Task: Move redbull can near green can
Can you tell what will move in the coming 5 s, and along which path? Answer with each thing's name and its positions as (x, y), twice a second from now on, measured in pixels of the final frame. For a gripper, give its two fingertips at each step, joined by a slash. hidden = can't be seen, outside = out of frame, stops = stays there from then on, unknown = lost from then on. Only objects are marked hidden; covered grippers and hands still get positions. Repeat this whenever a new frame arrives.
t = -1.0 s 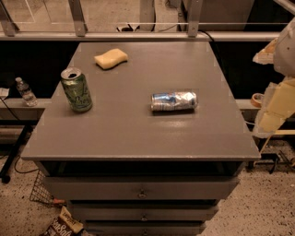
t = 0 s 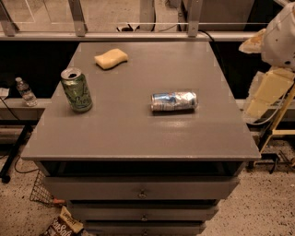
silver and blue Red Bull can: (174, 101) (174, 101) (174, 101) (174, 101) (174, 101) (173, 99) (170, 96) (166, 94) (159, 96) (131, 102) (110, 106)
robot gripper with yellow fingers: (248, 120)/(240, 49) (223, 113)/(217, 51) (199, 106)/(194, 53) (189, 116)/(187, 70) (186, 118)/(184, 82) (184, 111)/(184, 90) (182, 106)/(182, 90) (179, 104)/(178, 87) (174, 106)/(172, 89) (148, 110)/(145, 92) (129, 113)/(124, 95)

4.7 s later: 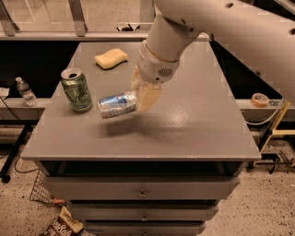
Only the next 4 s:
silver and blue Red Bull can: (122, 104) (104, 107) (94, 111) (93, 112) (93, 113) (93, 114) (93, 118) (93, 116) (94, 114)
robot gripper with yellow fingers: (141, 112)/(136, 94) (123, 114)/(119, 96) (112, 118)/(109, 101) (111, 119)/(108, 102) (110, 120)/(108, 103) (111, 123)/(107, 99) (115, 130)/(103, 88) (135, 125)/(124, 74) (155, 120)/(145, 61)

